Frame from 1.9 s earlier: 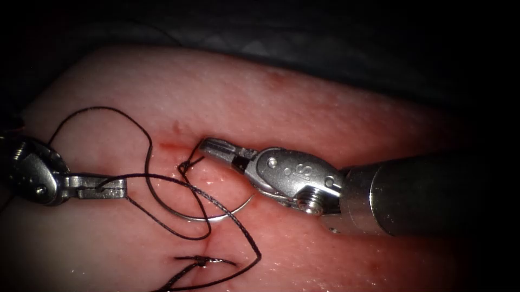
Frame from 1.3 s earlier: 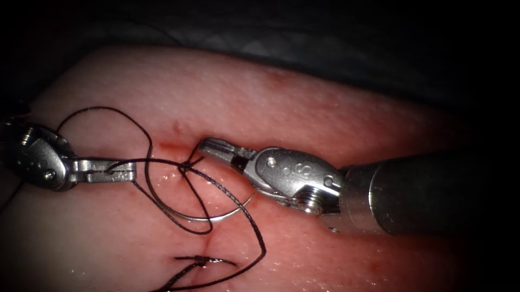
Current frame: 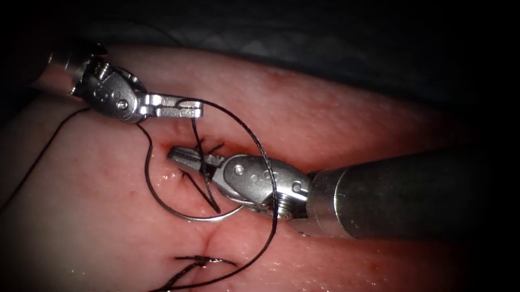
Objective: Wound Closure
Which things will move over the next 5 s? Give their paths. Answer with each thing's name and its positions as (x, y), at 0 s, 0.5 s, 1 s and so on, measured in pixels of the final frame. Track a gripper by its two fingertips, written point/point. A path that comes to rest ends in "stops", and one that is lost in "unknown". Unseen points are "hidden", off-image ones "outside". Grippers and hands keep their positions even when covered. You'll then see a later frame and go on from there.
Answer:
black suture thread: (181, 170) (180, 170) (179, 174) (177, 179) (174, 184) (171, 187) (171, 187) (164, 191) (157, 194) (159, 195) (163, 193)
left gripper: (202, 105)/(201, 114) (210, 105)/(208, 114) (205, 117)/(203, 126) (198, 132)/(196, 140) (189, 147)/(187, 155) (185, 158)/(182, 166) (188, 161)/(185, 169) (184, 164)/(183, 173) (188, 172)/(186, 182) (194, 174)/(192, 184) (200, 173)/(197, 182)
right gripper: (168, 156)/(172, 149) (164, 146)/(168, 139) (158, 158)/(162, 152) (164, 149)/(168, 142) (174, 140)/(179, 133) (183, 133)/(188, 125) (180, 123)/(185, 116) (172, 140)/(204, 121) (178, 159)/(211, 151) (185, 162)/(217, 161) (191, 146)/(221, 148)

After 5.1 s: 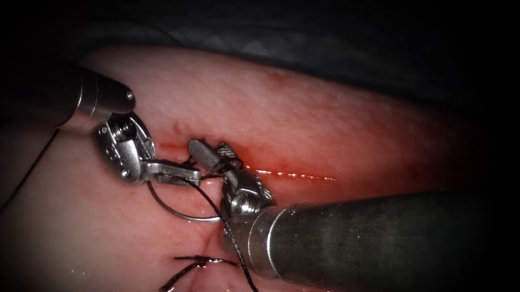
black suture thread: (163, 192) (164, 191) (160, 184) (156, 171) (155, 155) (151, 147) (148, 144) (147, 144) (145, 145) (143, 147) (140, 148)
curved metal needle: (188, 197) (188, 197) (188, 197) (188, 197) (188, 197) (186, 197) (180, 198) (178, 200) (173, 207) (162, 222) (160, 231)
left gripper: (201, 173)/(198, 182) (199, 166)/(197, 176) (193, 126)/(192, 135) (190, 71)/(190, 79) (189, 22)/(189, 31) (184, 7)/(184, 15) outside outside outside (167, 0)/(168, 0) (147, 0)/(149, 4)
right gripper: (192, 142)/(222, 144) (194, 139)/(206, 139) (188, 148)/(194, 145) (183, 158)/(188, 154) (183, 166)/(188, 163) (178, 175)/(182, 170) (167, 182)/(171, 176) (165, 187)/(169, 182) (159, 202)/(170, 189) (148, 229)/(175, 198) (161, 235)/(193, 199)

